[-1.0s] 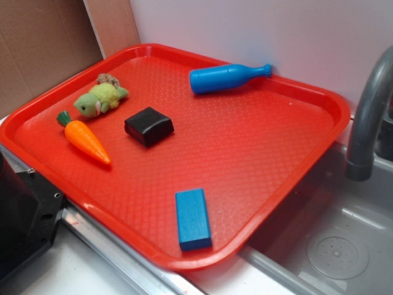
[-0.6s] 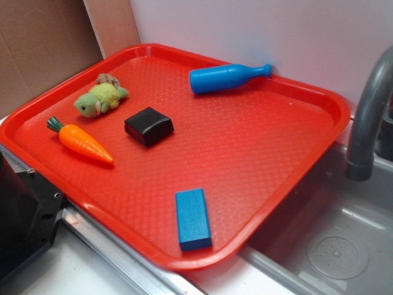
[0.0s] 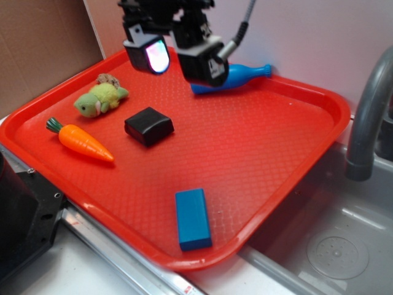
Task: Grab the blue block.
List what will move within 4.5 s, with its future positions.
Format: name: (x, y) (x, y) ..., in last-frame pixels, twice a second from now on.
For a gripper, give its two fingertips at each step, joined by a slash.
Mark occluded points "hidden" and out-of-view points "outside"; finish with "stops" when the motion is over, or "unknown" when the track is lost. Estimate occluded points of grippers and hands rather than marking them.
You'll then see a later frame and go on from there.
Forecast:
blue rectangular block: (193, 219) (193, 219) (193, 219) (193, 219) (191, 218) (189, 216) (187, 214) (189, 215) (196, 219) (149, 155)
robot's right gripper: (169, 73)/(213, 79) (172, 110)/(222, 114) (185, 188)/(251, 190) (160, 224)/(222, 226) (164, 225)/(224, 228) (175, 207)/(233, 214) (168, 202)/(223, 211) (182, 214)/(237, 225) (194, 219)/(237, 228) (148, 120)/(179, 130)

